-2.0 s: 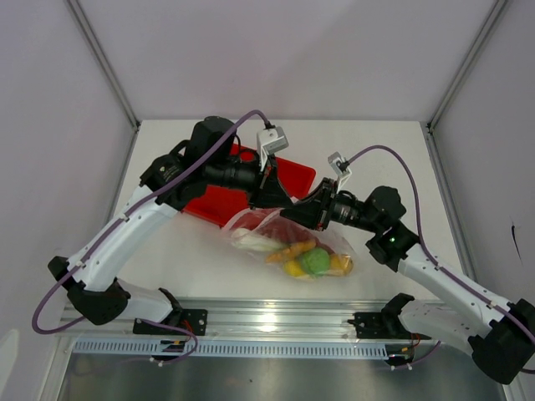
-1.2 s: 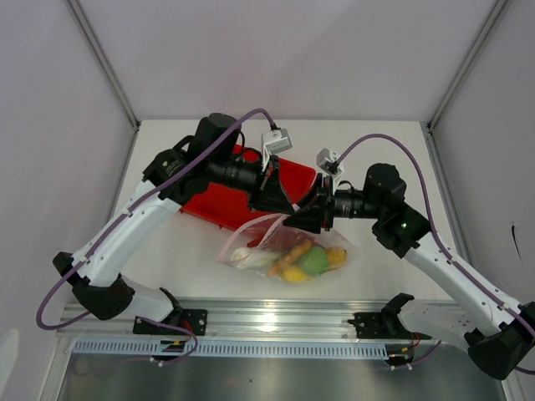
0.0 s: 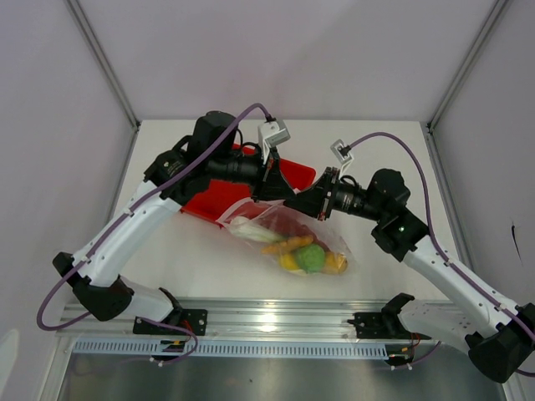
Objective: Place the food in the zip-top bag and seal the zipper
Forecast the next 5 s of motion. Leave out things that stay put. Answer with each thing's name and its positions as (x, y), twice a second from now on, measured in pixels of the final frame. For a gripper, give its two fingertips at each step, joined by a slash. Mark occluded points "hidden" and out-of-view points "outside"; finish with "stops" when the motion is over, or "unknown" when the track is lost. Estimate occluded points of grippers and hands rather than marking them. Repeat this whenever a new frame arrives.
clear zip-top bag of toy food: (287, 238) (301, 236) (297, 245) (279, 244) (272, 248) (278, 250) (279, 249) (282, 244) (294, 240) (292, 247) (270, 243)
robot's left gripper: (296, 196)/(296, 196) (289, 198)/(289, 198) (279, 217)/(279, 217) (275, 202)/(275, 202) (277, 216)/(277, 217) (284, 217)/(284, 217) (284, 218)/(284, 218) (284, 205)/(284, 206) (283, 206)/(283, 206) (269, 217)/(269, 217) (269, 206)/(269, 207)
robot's right gripper: (284, 200)/(284, 200) (292, 193)/(292, 193) (296, 174)/(296, 174) (298, 198)/(310, 181) (291, 217)/(298, 196) (281, 232)/(281, 221) (277, 231)/(277, 231) (279, 210)/(279, 210) (292, 194)/(292, 194) (294, 184)/(294, 184) (295, 202)/(298, 200)

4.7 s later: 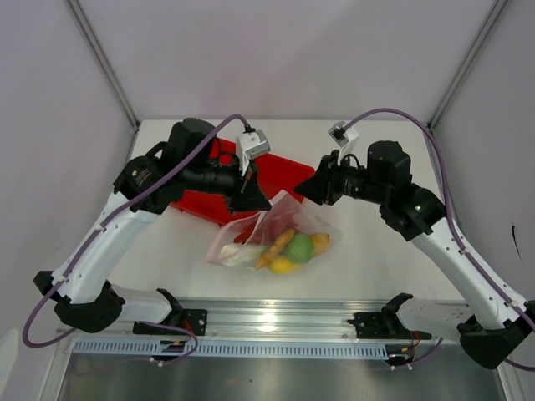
clear zip-top bag of toy food: (273, 239) (266, 246) (259, 252) (260, 251) (259, 253) (258, 255) (258, 257) (261, 255) (278, 251) (295, 247) (312, 243)
robot's left gripper: (271, 205)/(271, 205) (271, 210)/(272, 211) (282, 214)/(282, 214) (287, 220)/(287, 221) (285, 224)/(285, 224) (284, 224)/(284, 225) (283, 225)/(283, 225) (280, 214)/(280, 214) (264, 213)/(264, 214) (250, 219)/(251, 219) (236, 217)/(236, 218)
robot's right gripper: (295, 188)/(299, 185) (276, 233)/(279, 231) (270, 242)/(273, 241) (294, 212)/(310, 208) (306, 226)/(318, 215) (290, 228)/(295, 221) (286, 229)/(286, 229) (294, 213)/(294, 213) (305, 207)/(305, 207) (315, 205)/(315, 205) (328, 205)/(328, 205)

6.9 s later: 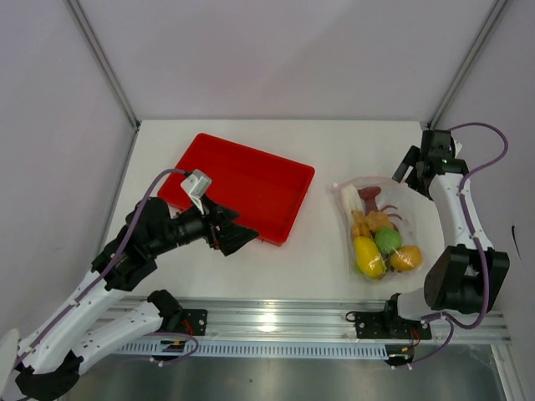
clear zip-top bag of toy food: (376, 227) (372, 227) (368, 226) (364, 226) (361, 225) (357, 225) (353, 224) (349, 224) (345, 224) (341, 223) (337, 223)
robot's left gripper: (241, 215)/(259, 231) (245, 220)/(262, 233) (257, 227)/(273, 238) (263, 230)/(277, 242) (269, 231)/(282, 244) (272, 231)/(284, 243) (272, 230)/(284, 241) (272, 220)/(287, 226) (268, 215)/(280, 221) (237, 227)/(244, 234) (258, 236)/(264, 256)
robot's right gripper: (402, 182)/(429, 197) (377, 187)/(408, 201) (386, 188)/(415, 202) (397, 185)/(421, 202) (392, 169)/(412, 183) (390, 177)/(396, 183) (392, 176)/(392, 176) (385, 159)/(385, 159) (355, 164)/(355, 164) (334, 168)/(334, 168) (335, 162)/(335, 162)

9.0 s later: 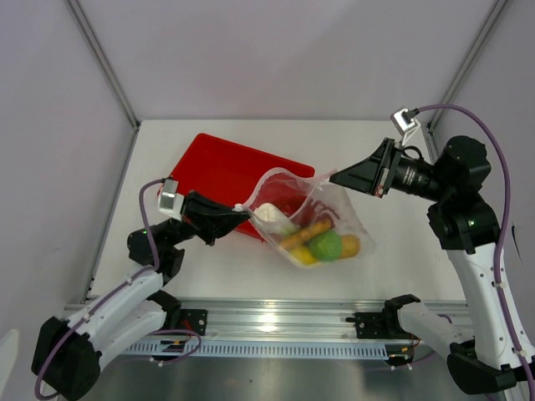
clear zip-top bag of toy food: (306, 219) (298, 241) (297, 254) (312, 250) (325, 242) (330, 237) (335, 232) (336, 230) (334, 224) (336, 195) (319, 202)
robot's left gripper: (250, 212)/(250, 212) (249, 229)/(249, 229) (234, 219)/(240, 235) (241, 224)/(253, 239) (240, 218)/(252, 231) (248, 211)/(258, 229) (252, 214)/(262, 231) (251, 215)/(262, 233) (251, 217)/(262, 233) (240, 204)/(255, 215) (256, 223)/(265, 240)
robot's right gripper: (331, 177)/(331, 177) (324, 212)/(324, 212) (325, 213)/(325, 213) (320, 209)/(320, 209) (321, 193)/(321, 193) (354, 179)/(378, 197) (362, 171)/(389, 189) (366, 182)/(379, 189) (364, 183)/(364, 183) (337, 154)/(337, 154) (322, 146)/(322, 146)

